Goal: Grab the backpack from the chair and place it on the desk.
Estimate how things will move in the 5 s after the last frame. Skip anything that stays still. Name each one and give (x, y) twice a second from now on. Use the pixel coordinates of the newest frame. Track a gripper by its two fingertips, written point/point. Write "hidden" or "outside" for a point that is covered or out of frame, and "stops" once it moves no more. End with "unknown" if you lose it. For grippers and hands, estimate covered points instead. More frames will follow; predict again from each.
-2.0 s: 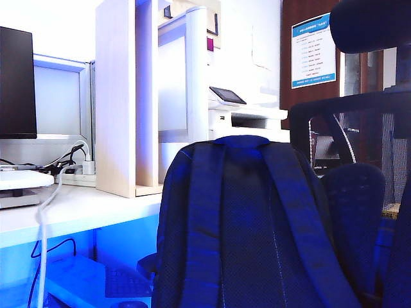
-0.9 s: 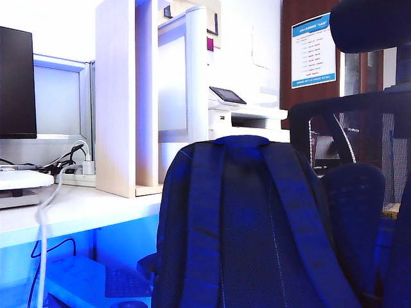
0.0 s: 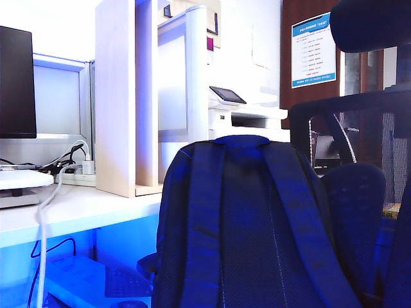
dark blue backpack: (249, 250) (249, 250) (249, 250) (249, 250) (249, 250) (249, 250) (249, 250) (250, 251) (250, 251) (250, 253) (224, 226)
left gripper: outside outside (85, 6)/(73, 49) (131, 67)/(110, 103) (158, 88)/(141, 117) (177, 115)/(159, 140) (197, 143)/(177, 162) (200, 151)/(182, 167) (216, 145)/(194, 163) (211, 160)/(205, 164) (209, 125)/(205, 128)
right gripper: outside outside outside (391, 33)/(392, 36) (382, 41)/(383, 44) (382, 42)/(383, 45) (381, 43)/(382, 46) (382, 47)/(383, 50) stops

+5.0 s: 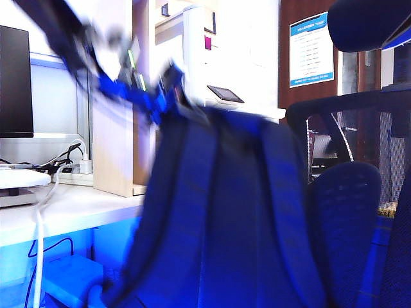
dark blue backpack: (223, 226) (194, 91) (112, 50) (36, 48) (9, 68) (4, 113) hidden hidden hidden hidden hidden
right gripper: (381, 47)/(383, 50) (376, 44)/(378, 47) (374, 40)/(376, 43) (374, 39)/(375, 42) (371, 40)/(372, 44) (369, 43)/(372, 48) (375, 35)/(377, 40) (385, 20)/(387, 25) (393, 9)/(394, 13) outside outside

